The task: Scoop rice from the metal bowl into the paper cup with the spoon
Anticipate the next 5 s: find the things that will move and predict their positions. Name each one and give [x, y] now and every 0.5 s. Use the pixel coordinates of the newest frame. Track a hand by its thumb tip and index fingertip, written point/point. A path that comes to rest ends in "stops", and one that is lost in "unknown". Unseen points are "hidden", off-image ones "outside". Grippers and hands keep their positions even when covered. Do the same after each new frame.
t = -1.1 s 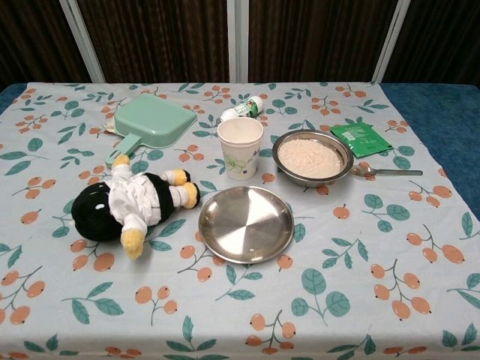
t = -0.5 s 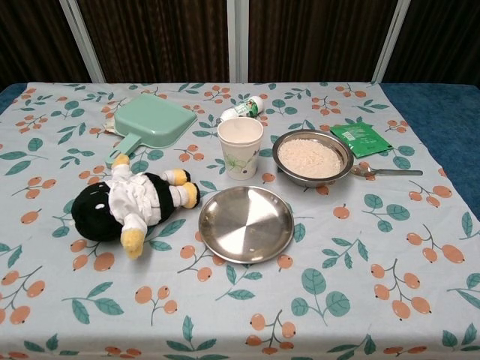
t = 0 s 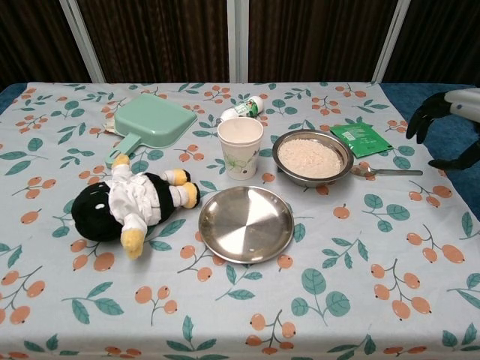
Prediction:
metal spoon: [385, 172] [385, 172] [385, 172] [386, 172] [389, 168] [393, 148] [350, 141] [327, 149] [326, 151] [335, 138] [327, 114]
five-fingered robot hand: [429, 163]/[408, 137] [409, 173]/[397, 157] [400, 176]/[392, 165] [395, 178]/[389, 168] [399, 174]/[394, 165] [410, 151]/[403, 144] [370, 138]/[362, 133] [342, 143]/[335, 141] [337, 151]/[329, 146] [355, 138]/[349, 133] [346, 115]/[339, 108]

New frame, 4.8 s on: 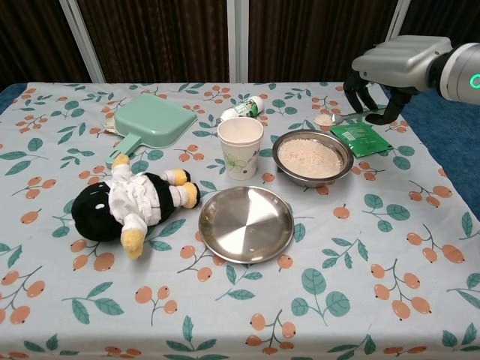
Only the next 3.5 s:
metal spoon: [348, 116] [295, 111] [262, 107] [246, 110] [245, 108] [248, 105] [245, 169] [240, 209]
five-fingered robot hand: [367, 119]/[360, 112] [315, 109]/[307, 103] [281, 96]/[273, 93] [259, 95]/[248, 93] [257, 93]/[246, 91] [269, 94]/[261, 90] [265, 160]/[257, 155] [263, 191]/[239, 174]

